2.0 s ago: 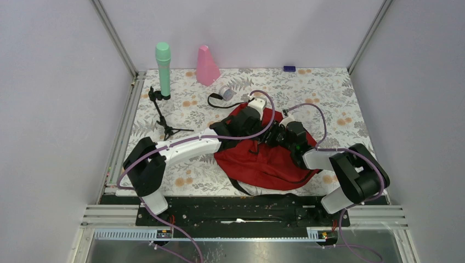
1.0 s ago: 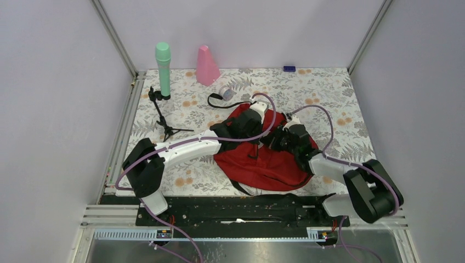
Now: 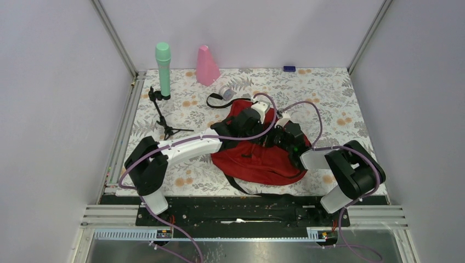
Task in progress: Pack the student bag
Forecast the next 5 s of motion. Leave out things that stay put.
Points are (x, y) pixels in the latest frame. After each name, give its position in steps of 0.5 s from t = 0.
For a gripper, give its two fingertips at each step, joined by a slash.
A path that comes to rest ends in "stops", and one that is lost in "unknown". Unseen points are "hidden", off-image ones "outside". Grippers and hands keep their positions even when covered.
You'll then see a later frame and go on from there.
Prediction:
robot's left gripper: (262, 136)/(262, 136) (262, 136)/(262, 136) (258, 136)/(265, 139) (237, 113)/(257, 116) (236, 88)/(255, 87) (212, 88)/(228, 80) (219, 98)/(232, 90) (220, 100)/(227, 96) (228, 85)/(237, 83) (211, 131)/(219, 130) (190, 154)/(198, 151)
robot's right gripper: (252, 135)/(252, 135) (250, 134)/(253, 133) (264, 139)/(276, 137) (273, 140)/(286, 140) (276, 138)/(290, 139) (273, 140)/(286, 141) (270, 141)/(283, 141) (273, 141)/(285, 141) (275, 143)/(288, 143) (277, 146)/(290, 145) (276, 148)/(289, 147)

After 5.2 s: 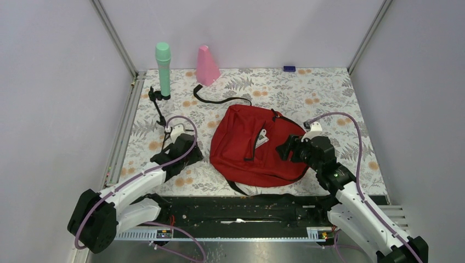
robot's left gripper: (190, 156)/(199, 153) (185, 161)/(203, 154) (222, 131)/(244, 138) (251, 133)/(267, 147) (242, 127)/(257, 140) (243, 130)/(244, 131) (243, 131)/(245, 132) (245, 132)/(246, 133) (244, 132)/(245, 132) (246, 133)/(253, 135) (239, 135)/(254, 141)
robot's right gripper: (276, 147)/(289, 147) (277, 149)/(289, 148) (278, 148)/(291, 149) (289, 139)/(304, 143) (288, 141)/(304, 145) (277, 141)/(290, 143) (259, 132)/(272, 133) (257, 123)/(268, 124) (268, 122)/(268, 122) (274, 126)/(274, 126) (273, 127)/(273, 127)

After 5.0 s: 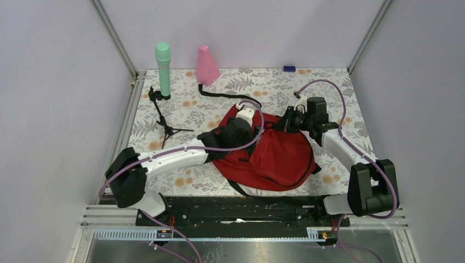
small clear round jar: hidden hidden hidden hidden hidden (236, 135) (255, 134) hidden hidden hidden (254, 142)
robot's left gripper: (240, 135)/(255, 141) (210, 147)/(231, 149) (182, 163)/(201, 157) (186, 160)/(201, 155) (191, 157)/(200, 155) (246, 136)/(254, 139) (259, 136)/(267, 138) (256, 137)/(264, 141) (249, 140)/(258, 143) (242, 139)/(261, 146) (233, 136)/(251, 141)

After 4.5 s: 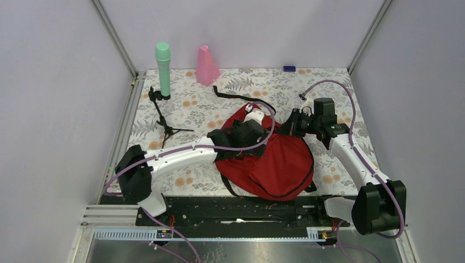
robot's left gripper: (242, 139)/(261, 146) (232, 137)/(249, 142) (227, 139)/(241, 141) (234, 139)/(245, 141) (243, 137)/(243, 137) (246, 136)/(246, 136) (232, 137)/(250, 141) (209, 154)/(228, 151) stops
robot's right gripper: (277, 131)/(277, 131) (277, 130)/(277, 130) (277, 130)/(277, 130) (277, 130)/(277, 130) (278, 129)/(278, 129) (277, 120)/(281, 121) (277, 121)/(286, 118) (250, 153)/(256, 144) (235, 162)/(240, 155) (238, 158)/(244, 152) (240, 158)/(244, 154)

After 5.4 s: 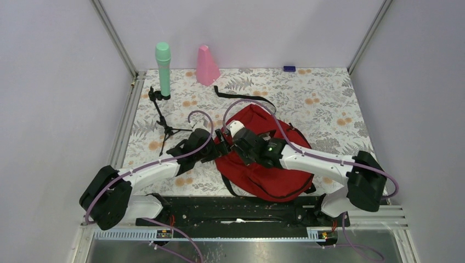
robot's left gripper: (216, 154)/(232, 148) (229, 150)/(232, 149) (230, 149)/(230, 149) (227, 148)/(243, 154) (238, 152)/(255, 161) (249, 153)/(252, 155) (250, 156)/(250, 156) (246, 161)/(246, 161) (244, 162)/(244, 162) (243, 162)/(243, 162) (239, 160)/(242, 161)
robot's right gripper: (243, 154)/(243, 154) (241, 153)/(241, 153) (252, 143)/(252, 143) (250, 141)/(250, 141) (247, 143)/(247, 143) (248, 143)/(248, 143) (254, 135)/(254, 135) (267, 126)/(267, 126) (275, 119)/(275, 119) (280, 120)/(280, 120) (289, 115)/(289, 115)

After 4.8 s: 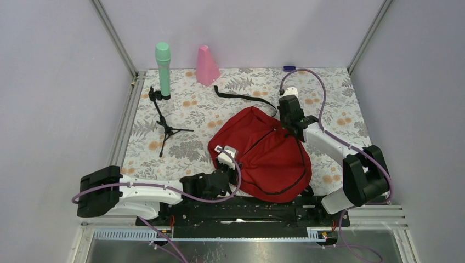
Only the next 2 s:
robot's left gripper: (241, 163)/(241, 163) (230, 145)/(250, 154) (194, 129)/(213, 126) (150, 111)/(173, 104) (143, 128)/(166, 123)
robot's right gripper: (287, 119)/(287, 119) (285, 111)/(299, 109) (309, 112)/(326, 116) (334, 113)/(355, 118) (336, 119)/(358, 124)

